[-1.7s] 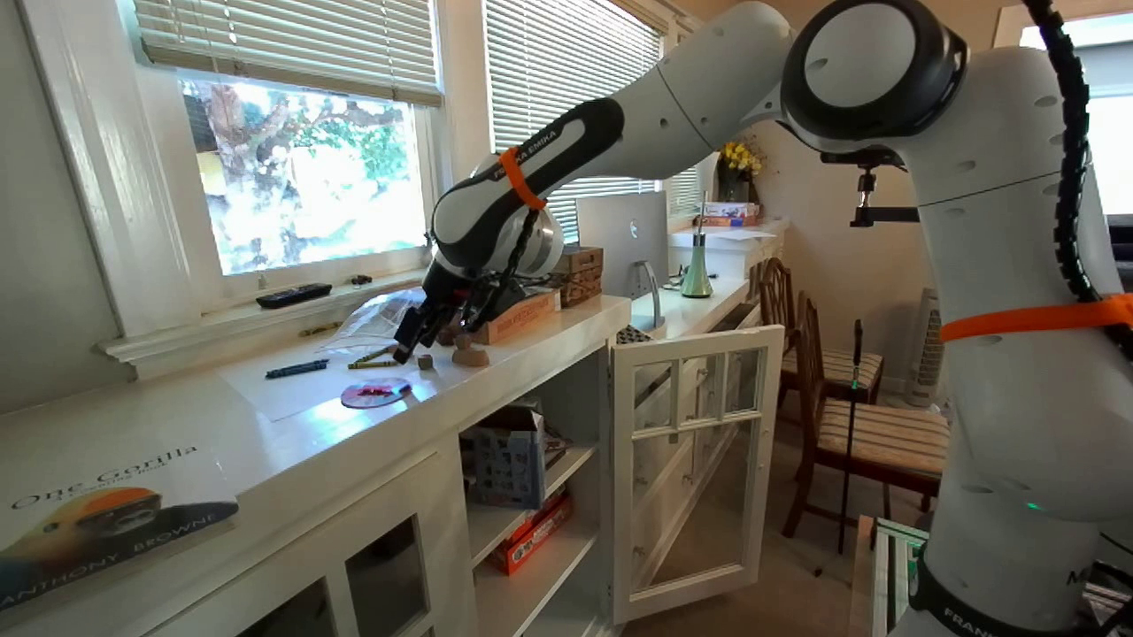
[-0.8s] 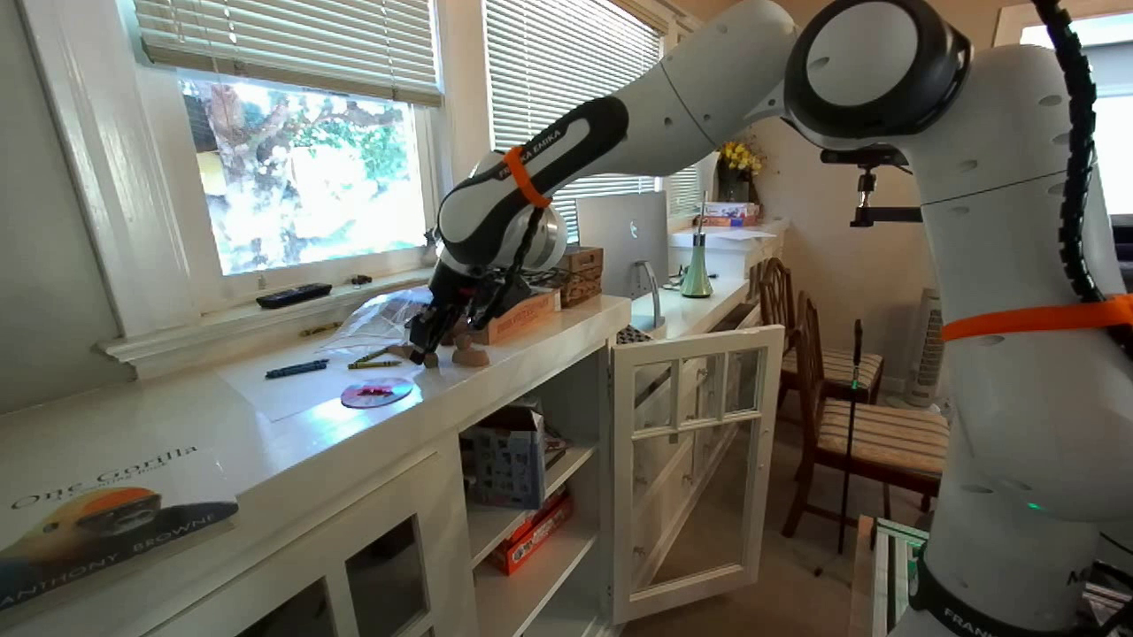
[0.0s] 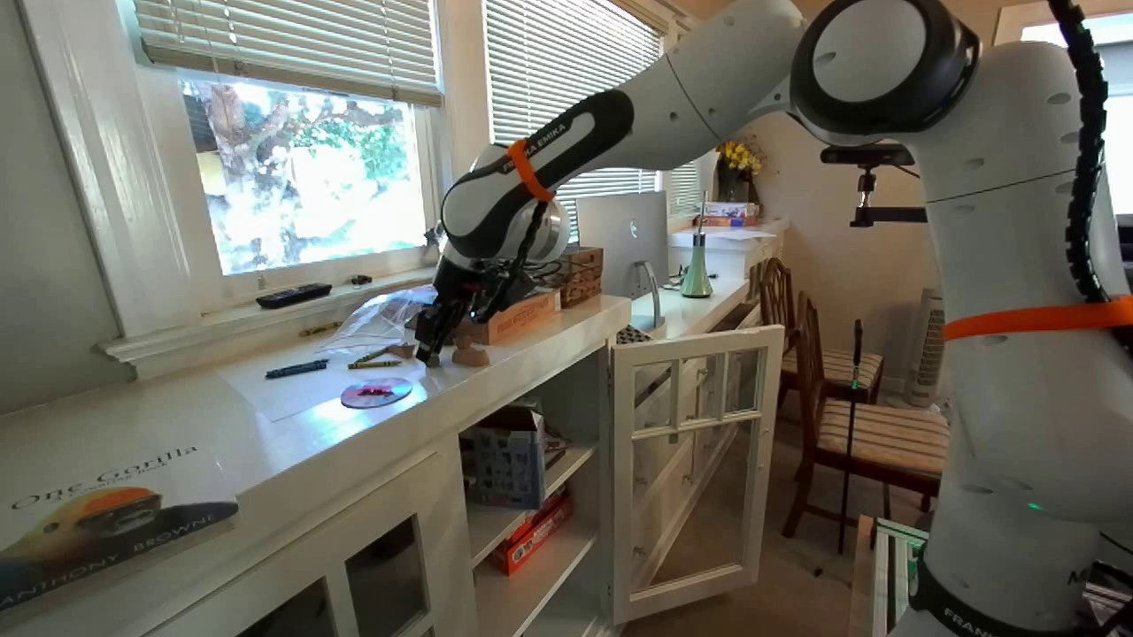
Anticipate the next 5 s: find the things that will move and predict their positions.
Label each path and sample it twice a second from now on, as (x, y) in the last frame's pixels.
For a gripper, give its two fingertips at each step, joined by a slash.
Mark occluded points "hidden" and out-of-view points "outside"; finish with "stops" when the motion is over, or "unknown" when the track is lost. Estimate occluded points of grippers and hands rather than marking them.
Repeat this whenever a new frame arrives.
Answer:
small wooden block: (428, 361) (432, 359) (430, 354) (424, 341) (423, 326) (438, 321) (455, 326) (471, 333) (482, 338) (477, 340) (470, 341)
gripper: (433, 353)/(422, 361) (436, 354)/(428, 359) (435, 349)/(427, 355) (429, 338)/(421, 343) (429, 320)/(421, 325) (445, 320)/(437, 325) (465, 325)/(458, 330) (482, 329)/(475, 335) (485, 334)/(479, 339) (480, 336)/(474, 342) (477, 338)/(471, 344)

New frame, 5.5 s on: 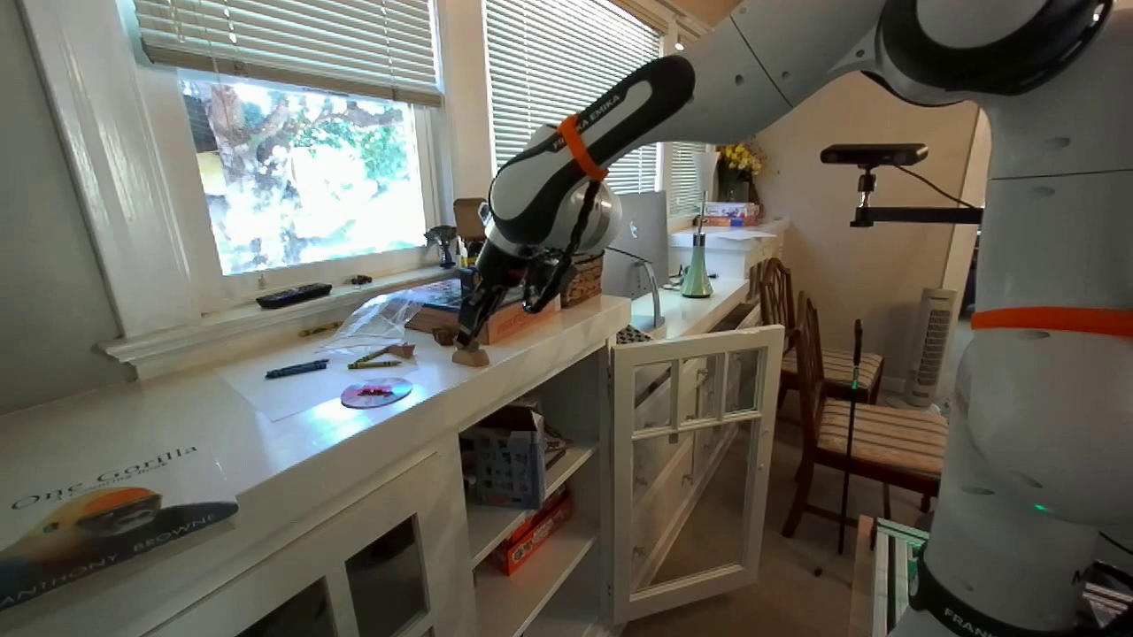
small wooden block: (464, 341) (456, 341) (455, 341) (443, 348) (425, 352) stops
gripper: (470, 338)/(463, 344) (461, 338)/(454, 344) (460, 338)/(453, 344) (461, 338)/(454, 344) (463, 337)/(456, 343) (472, 328)/(453, 345) (468, 324)/(444, 343) (454, 329)/(429, 347) (438, 340)/(421, 353) (439, 340)/(418, 356) (428, 346)/(413, 358)

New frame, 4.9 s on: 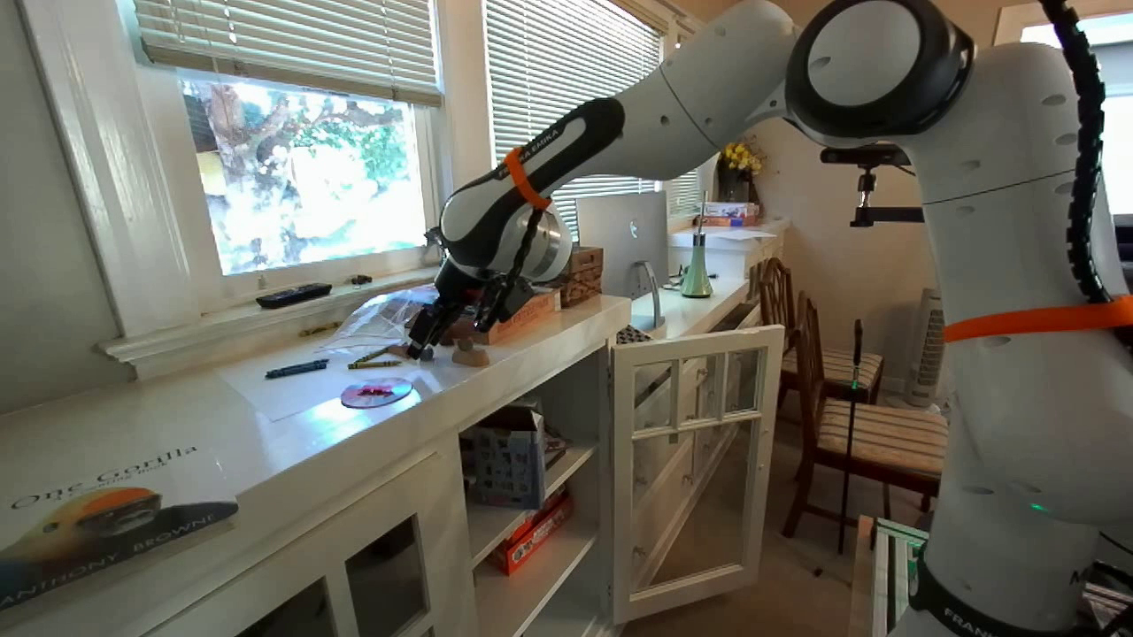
small wooden block: (425, 352) (420, 354) (416, 348) (418, 337) (426, 325) (445, 319) (465, 314) (470, 322) (466, 329) stops
gripper: (430, 344)/(413, 357) (422, 354)/(416, 359) (421, 349)/(415, 354) (419, 331)/(413, 335) (433, 324)/(428, 328) (451, 320)/(446, 325) (471, 313)/(466, 317) (475, 321)/(470, 326) (470, 329)/(465, 334) stops

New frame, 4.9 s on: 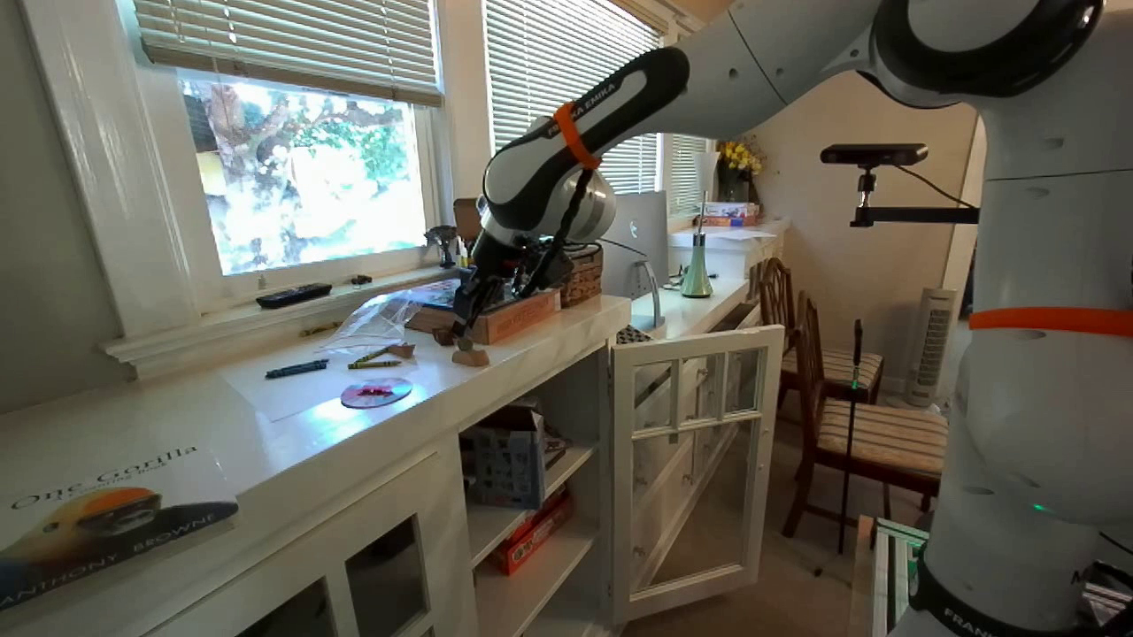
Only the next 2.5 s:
gripper: (464, 330)/(458, 335) (463, 330)/(457, 334) (463, 330)/(457, 334) (467, 327)/(454, 335) (476, 317)/(450, 331) (491, 307)/(462, 320)

